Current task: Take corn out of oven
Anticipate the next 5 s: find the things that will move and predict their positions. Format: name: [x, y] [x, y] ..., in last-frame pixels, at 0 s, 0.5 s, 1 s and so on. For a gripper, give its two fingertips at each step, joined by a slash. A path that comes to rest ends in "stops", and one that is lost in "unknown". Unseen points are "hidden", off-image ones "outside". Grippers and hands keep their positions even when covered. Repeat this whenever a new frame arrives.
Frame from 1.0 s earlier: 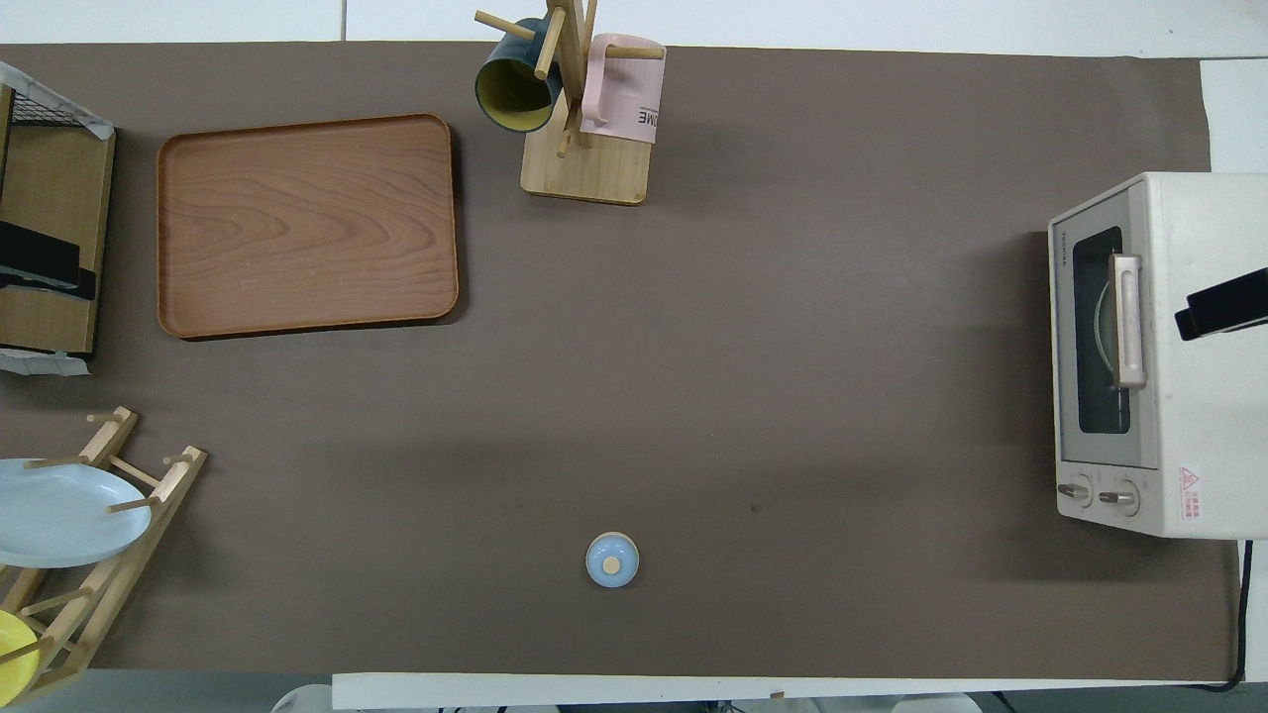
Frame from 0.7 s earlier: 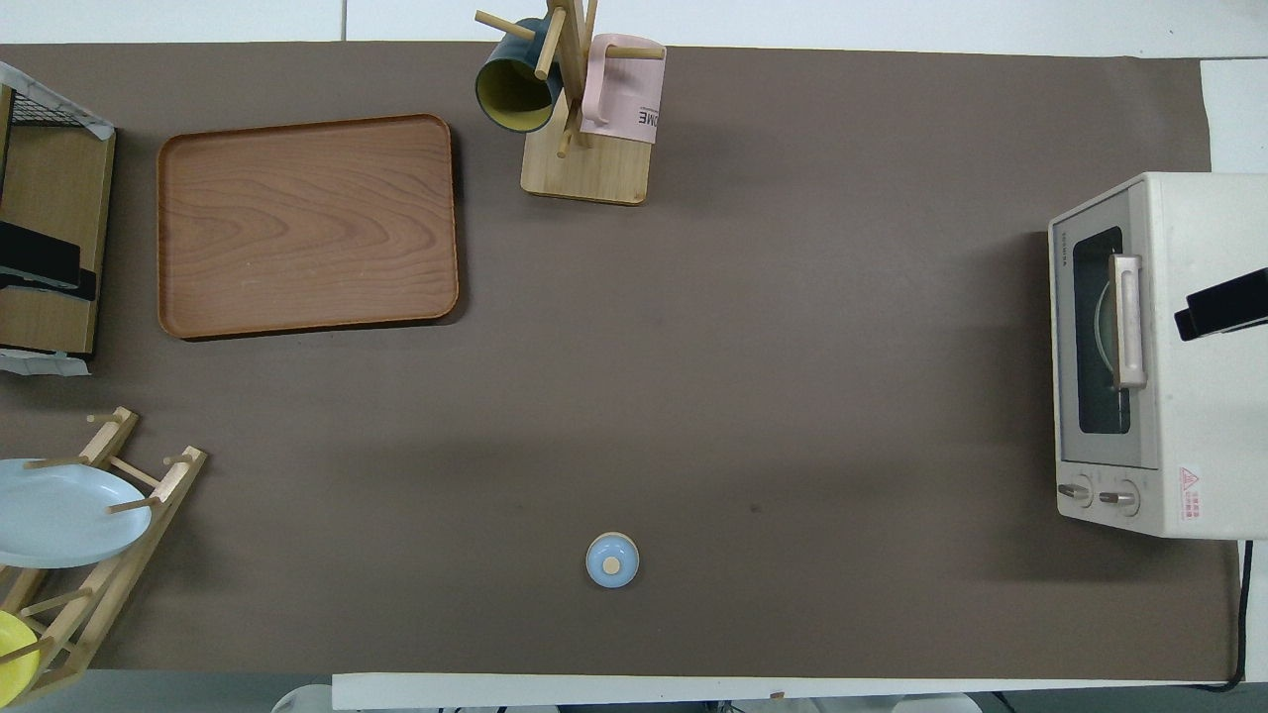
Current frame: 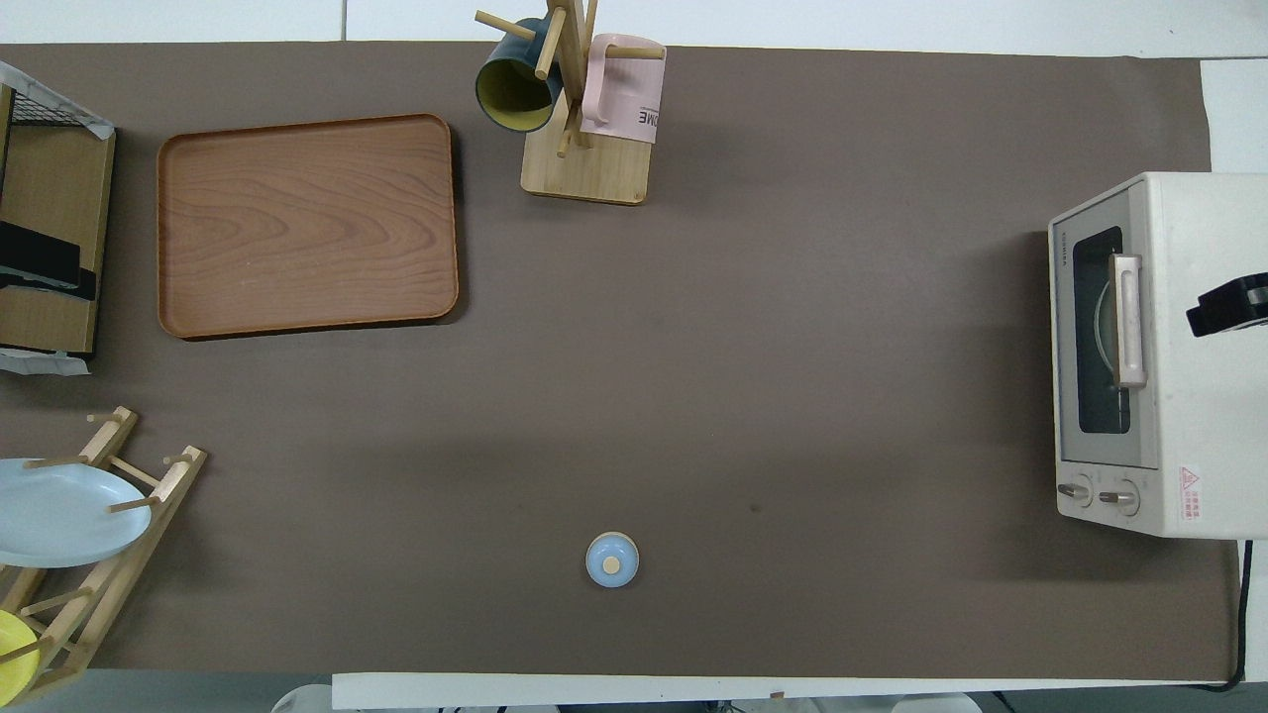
toaster oven door: [1102, 327] [1102, 327] [1102, 327] [1101, 327] [1093, 327] [1033, 335] [999, 340] stops
light green plate: [1161, 331] [1161, 331] [1161, 331] [1161, 331] [1159, 331] [1125, 332] [1100, 333] [1094, 333] [1094, 333] [1094, 333] hidden
right gripper: [1189, 311]/[1197, 335] [1170, 277]/[1182, 307] [1137, 287]/[1147, 309] [1117, 297]/[1127, 317] [1094, 301]/[1106, 319] [988, 298]/[1000, 317] [929, 290]/[941, 310] [957, 269]/[967, 290] [994, 284]/[1004, 304] [1029, 301]/[1039, 320] [972, 287]/[982, 307]

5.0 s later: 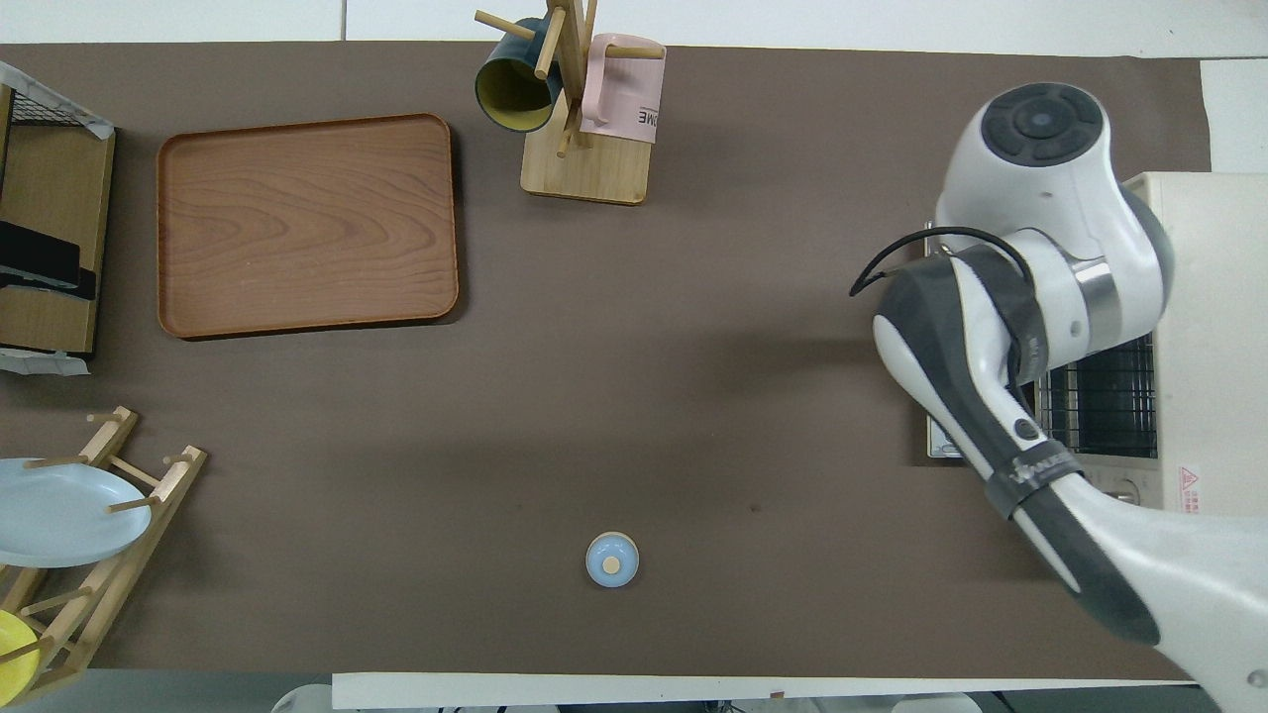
toaster oven door: [997, 341] [997, 341] [997, 341] [997, 341] [997, 341] [997, 341] [999, 340] [1028, 334] [1074, 329] [1102, 327] [1102, 327]
light green plate: hidden [756, 321] [596, 350] stops
yellow corn cob: hidden [766, 325] [604, 348] [590, 347] [591, 347] [594, 347] [585, 342] [442, 285] [335, 232] [301, 210] [301, 210]
left gripper: [95, 273]/[93, 299] [89, 273]/[87, 301] [83, 273]/[81, 301] [202, 278]/[201, 304] [454, 288]/[455, 311] [527, 303]/[513, 319] [584, 311]/[556, 321] [453, 241]/[422, 247] [351, 185]/[315, 189] [222, 163]/[206, 186] [95, 211]/[96, 242]
right gripper: [971, 287]/[981, 307] [691, 264]/[703, 276] [553, 292]/[563, 302] [665, 283]/[680, 296] [892, 292]/[904, 312] [908, 312]/[920, 332] [928, 330]/[940, 349] [984, 316]/[996, 335] [1069, 305]/[1079, 326] [1140, 302]/[1149, 325] [1178, 311]/[1186, 336]

